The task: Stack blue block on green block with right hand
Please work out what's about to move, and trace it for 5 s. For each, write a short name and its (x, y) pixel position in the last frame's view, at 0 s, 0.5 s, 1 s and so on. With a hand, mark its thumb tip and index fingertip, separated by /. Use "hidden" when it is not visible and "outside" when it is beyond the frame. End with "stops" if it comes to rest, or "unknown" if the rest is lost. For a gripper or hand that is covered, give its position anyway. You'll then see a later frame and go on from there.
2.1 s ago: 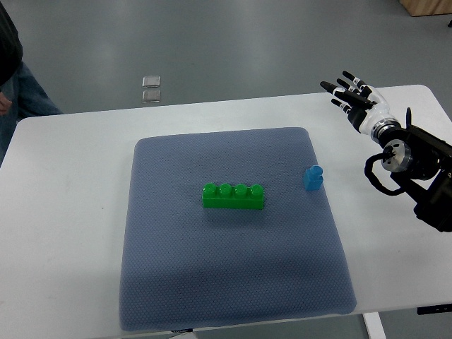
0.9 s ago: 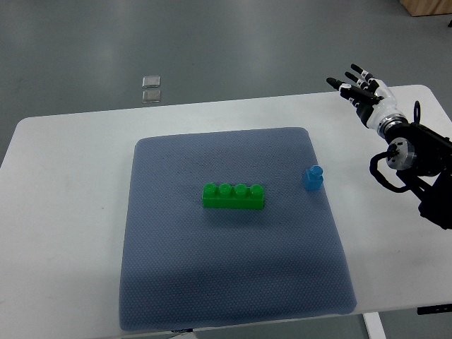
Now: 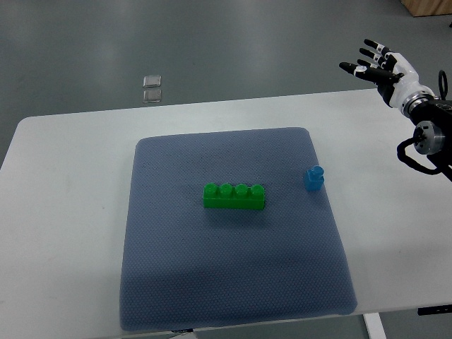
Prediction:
robot hand: (340, 65)/(365, 41) (333, 67)/(350, 25) (323, 76)/(303, 21) (322, 104)/(289, 62) (321, 132)/(275, 102) (320, 160)/(282, 130) (328, 174)/(294, 145) (327, 182)/(299, 158) (324, 184)/(300, 165) (323, 183)/(303, 166) (322, 183)/(303, 167)

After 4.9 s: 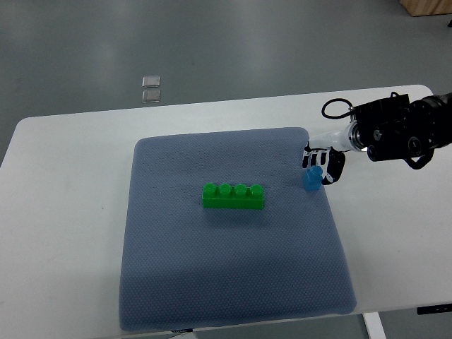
small blue block: (313, 178) (313, 178) (313, 178) (312, 176) (310, 174) (303, 164) (270, 147) (236, 164) (236, 179) stops
robot hand: (323, 182)/(304, 167) (320, 184)/(302, 170) (321, 183)/(304, 171) (321, 180)/(307, 168) (317, 175)/(304, 165) (311, 165)/(297, 155) (279, 148)/(263, 139) (246, 162)/(227, 158) (246, 177)/(226, 175) (248, 177)/(228, 176) (248, 179)/(228, 178)

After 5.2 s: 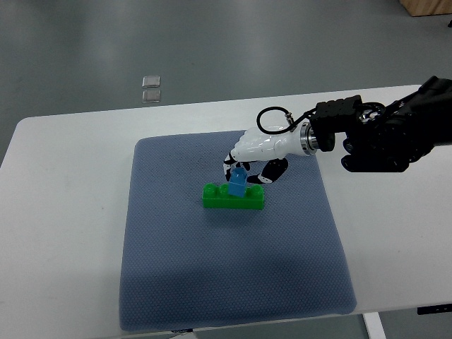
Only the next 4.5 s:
robot hand: (248, 179)/(228, 179) (248, 180)/(228, 180) (247, 180)/(228, 181) (247, 184)/(228, 186) (247, 183)/(228, 185) (250, 170)/(230, 167) (253, 143)/(232, 130) (256, 116)/(234, 93) (285, 72)/(284, 46) (325, 58)/(348, 41)

